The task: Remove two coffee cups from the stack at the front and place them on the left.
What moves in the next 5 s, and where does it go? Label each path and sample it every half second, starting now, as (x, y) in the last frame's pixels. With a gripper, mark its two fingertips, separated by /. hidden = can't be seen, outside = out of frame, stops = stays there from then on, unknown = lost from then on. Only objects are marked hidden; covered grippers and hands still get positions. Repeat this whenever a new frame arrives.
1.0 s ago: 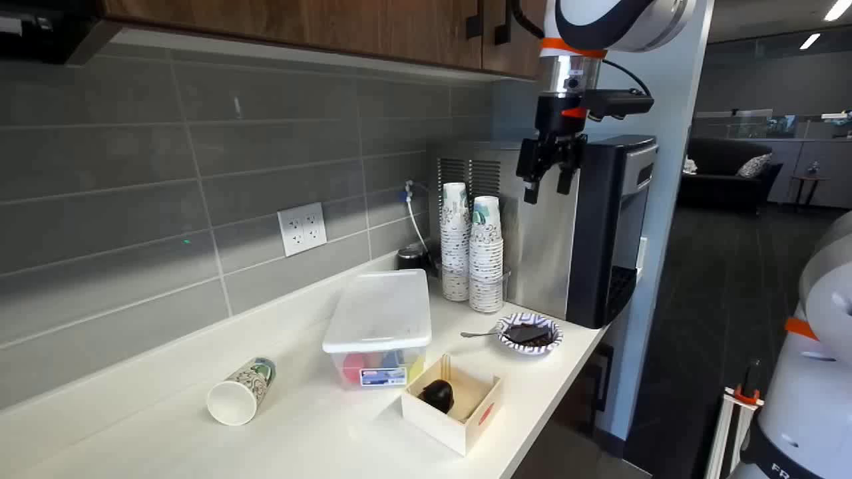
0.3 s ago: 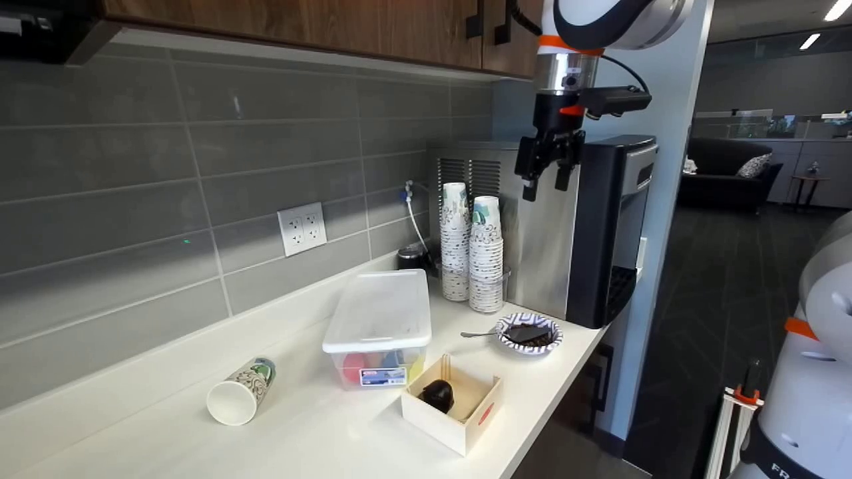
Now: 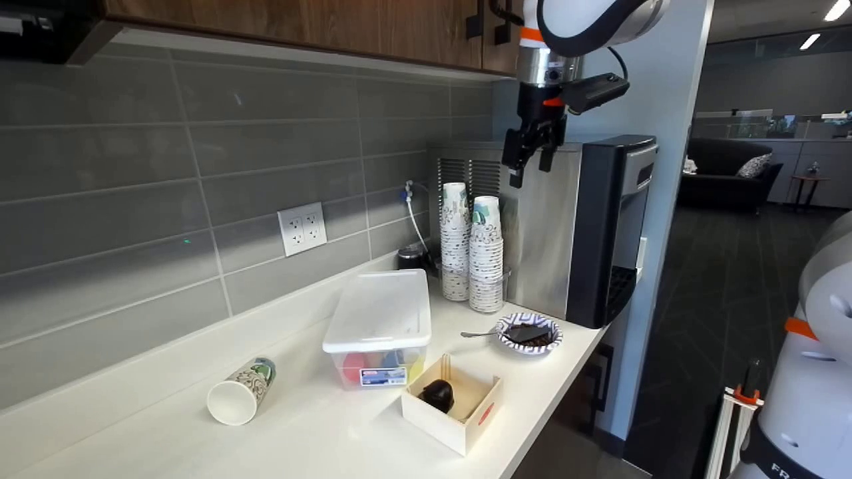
gripper: (544, 171)/(518, 186) (514, 169)/(495, 186) (497, 180)/(482, 197) (484, 192)/(470, 210) (484, 193)/(469, 211) (485, 200)/(475, 212) (483, 202)/(481, 203) (485, 200)/(484, 201) (490, 194)/(489, 195) (494, 194)/(492, 195) (496, 199)/(494, 201)

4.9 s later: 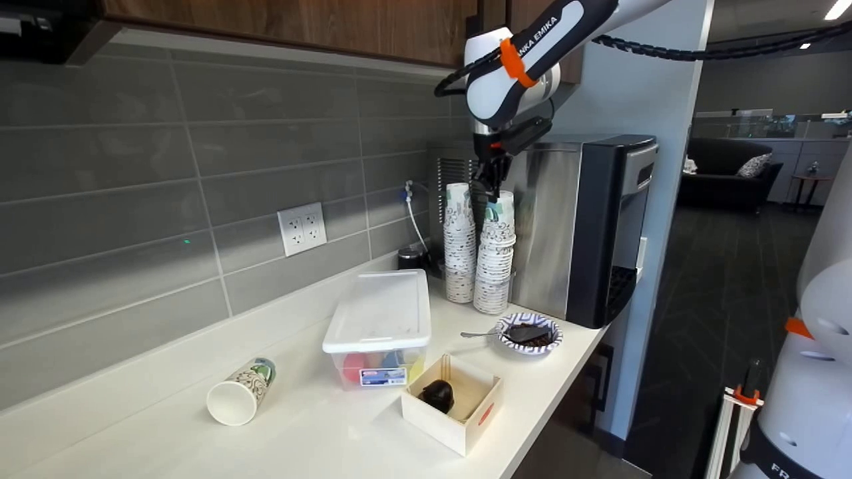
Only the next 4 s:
pair of nested patterned paper cups: (499, 220) (502, 204) (499, 174) (484, 196) (444, 251) (409, 325) (396, 386) (367, 413) (355, 434)
gripper: (496, 199)/(494, 200) (498, 182)/(497, 183) (497, 152)/(496, 153) (483, 169)/(481, 171) (444, 219)/(443, 221) (408, 292)/(407, 294) (393, 353)/(393, 356) (364, 376)/(364, 379) (357, 363)/(361, 391)

